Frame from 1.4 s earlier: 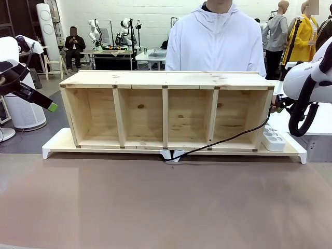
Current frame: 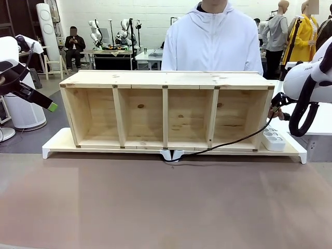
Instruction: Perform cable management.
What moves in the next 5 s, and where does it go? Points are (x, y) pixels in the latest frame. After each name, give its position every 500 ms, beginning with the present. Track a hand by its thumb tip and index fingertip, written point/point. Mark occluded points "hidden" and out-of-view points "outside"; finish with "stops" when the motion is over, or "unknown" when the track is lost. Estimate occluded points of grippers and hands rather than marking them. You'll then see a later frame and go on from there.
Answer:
black power cable with plug: (232, 142) (233, 145) (234, 149) (236, 150) (241, 157) (248, 156) (252, 171) (255, 187) (262, 193) stops
human hand: (272, 115)/(282, 118) (280, 114)/(289, 113) (283, 116)/(292, 117) (287, 119)/(301, 120) (294, 119)/(303, 121) (320, 123)/(329, 127) outside outside (267, 124)/(272, 123) (266, 129)/(274, 126) (267, 130)/(274, 126)

